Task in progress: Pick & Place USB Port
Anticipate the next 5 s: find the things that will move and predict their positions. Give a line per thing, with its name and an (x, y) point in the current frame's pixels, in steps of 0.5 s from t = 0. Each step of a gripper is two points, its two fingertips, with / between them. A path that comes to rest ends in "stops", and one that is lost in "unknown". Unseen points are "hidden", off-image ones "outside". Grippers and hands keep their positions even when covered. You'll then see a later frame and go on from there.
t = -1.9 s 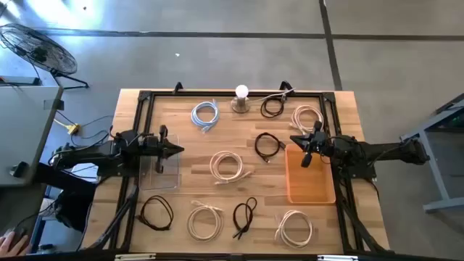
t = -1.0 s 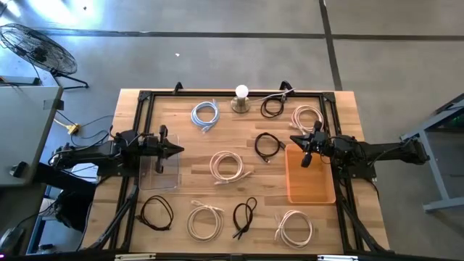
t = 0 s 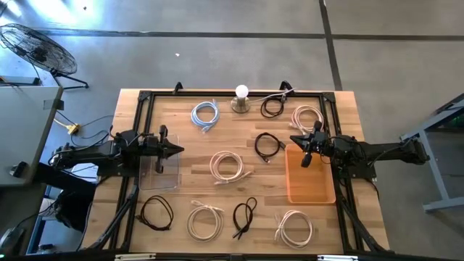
robot's left gripper: (184, 151)/(184, 151) (184, 151)/(184, 151) (184, 151)/(184, 151) (184, 151)/(184, 151) (184, 148)/(184, 148) (180, 141)/(180, 141) (185, 124)/(185, 124) (195, 110)/(195, 110) (196, 109)/(195, 109) (198, 104)/(198, 112) (208, 117)/(207, 124)
robot's right gripper: (290, 137)/(290, 137) (290, 137)/(290, 137) (290, 137)/(290, 137) (290, 137)/(290, 137) (290, 138)/(290, 138) (290, 139)/(290, 139) (286, 139)/(286, 139) (284, 144)/(284, 144) stops

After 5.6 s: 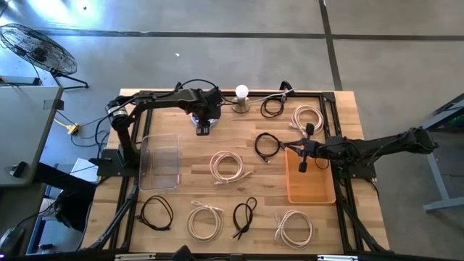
light blue coiled cable: (205, 115) (205, 115) (205, 113) (209, 111) (223, 110) (218, 117) (224, 129) (236, 144) (245, 154) (246, 151) (247, 147)
robot's left gripper: (206, 117)/(206, 124) (206, 121)/(206, 128) (207, 125)/(207, 126) (206, 125)/(206, 125) (225, 132)/(225, 132) (215, 143)/(215, 144) (209, 128)/(209, 128) (230, 163)/(230, 163) (233, 165)/(233, 166) (234, 165)/(234, 165) (234, 155)/(234, 156)
robot's right gripper: (283, 144)/(283, 144) (283, 145)/(283, 145) (283, 145)/(283, 145) (282, 152)/(282, 152) (284, 162)/(284, 162) (283, 151)/(283, 151) (279, 138)/(280, 135) (266, 159)/(268, 152) (258, 161)/(260, 155) (250, 158)/(250, 154) (254, 150)/(254, 149)

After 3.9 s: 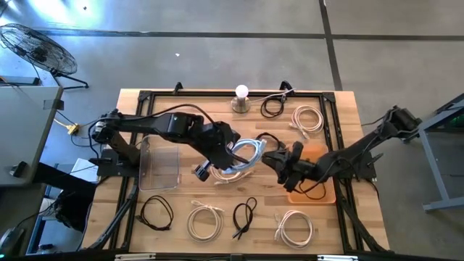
light blue coiled cable: (245, 155) (246, 152) (247, 148) (252, 139) (277, 107) (289, 109) (292, 132) (300, 149) (311, 162) (319, 175) (320, 184)
robot's left gripper: (233, 166)/(233, 166) (233, 165)/(233, 165) (234, 160)/(234, 160) (224, 142)/(222, 146) (217, 141)/(215, 145) (211, 140)/(210, 145) stops
robot's right gripper: (261, 161)/(263, 155) (250, 160)/(251, 156) (253, 151)/(253, 150) (258, 143)/(259, 142) (281, 114)/(283, 111) (301, 106)/(303, 104) (299, 128)/(301, 126) (309, 143)/(310, 141) (316, 154)/(317, 151) (324, 165)/(324, 163) (320, 175)/(320, 173)

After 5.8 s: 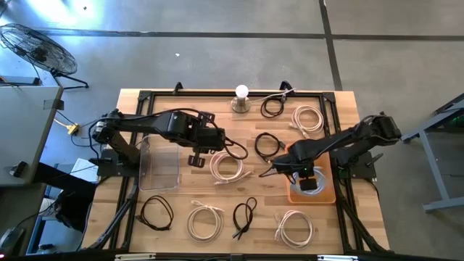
light blue coiled cable: (308, 181) (305, 181) (301, 181) stops
robot's left gripper: (210, 138)/(209, 143) (203, 143)/(201, 148) (203, 138)/(202, 142) (202, 133)/(200, 137) (200, 131)/(198, 135) (200, 121)/(199, 125) (200, 120)/(199, 124) (202, 120)/(201, 124) stops
robot's right gripper: (305, 172)/(305, 170) (298, 166)/(298, 158) (297, 135)/(296, 127) (269, 125)/(269, 117) (267, 119)/(268, 112) (270, 112)/(274, 106) (267, 117)/(270, 111) (267, 114)/(270, 108) (268, 116)/(271, 110) (267, 116)/(267, 116) (269, 116)/(269, 116)

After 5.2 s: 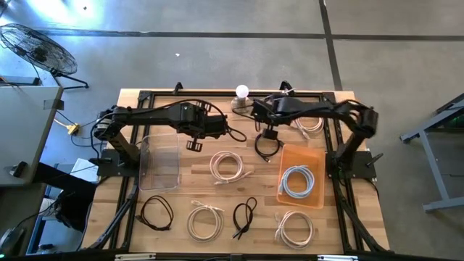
black coiled cable: (268, 115) (284, 131) (288, 156) (288, 169) (282, 176) (273, 184) (267, 189) (266, 190) (264, 190) stops
robot's left gripper: (203, 123)/(202, 127) (211, 132)/(209, 136) (227, 148)/(224, 152) (234, 149)/(231, 152) (243, 161)/(239, 164) (243, 161)/(239, 164) (241, 158)/(237, 162) (249, 166)/(241, 171) (256, 173)/(247, 179) (255, 182)/(246, 187) (260, 184)/(251, 190)
robot's right gripper: (272, 117)/(272, 117) (291, 132)/(291, 132) (290, 177)/(290, 176) (294, 182)/(294, 182) (289, 198)/(289, 197) (276, 203)/(276, 202) (275, 202)/(275, 202) (274, 204)/(274, 204) (272, 203)/(272, 203) (271, 201)/(271, 201) (270, 198)/(269, 198)

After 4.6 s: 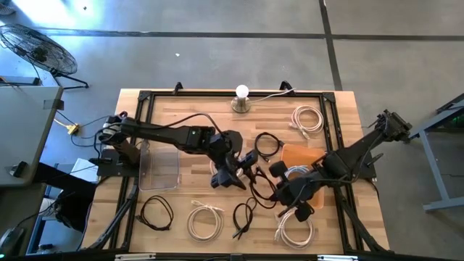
black coiled cable: (263, 188) (262, 187) (263, 185) (264, 180) (263, 175) (254, 163) (232, 144) (193, 127) (176, 142) (165, 155) (164, 159)
robot's left gripper: (256, 184)/(246, 189) (261, 184)/(252, 189) (259, 184)/(255, 186) (258, 182)/(257, 182) (256, 178)/(256, 178) (252, 169)/(251, 169) (223, 143)/(223, 144) (186, 129)/(186, 130) (167, 141)/(167, 142) (160, 157)/(160, 158) (156, 161)/(156, 161)
robot's right gripper: (270, 200)/(270, 200) (270, 198)/(270, 198) (270, 198)/(270, 197) (270, 192)/(269, 190) (269, 177)/(269, 167) (271, 175)/(271, 165) (281, 168)/(282, 158) (288, 159)/(291, 150) stops

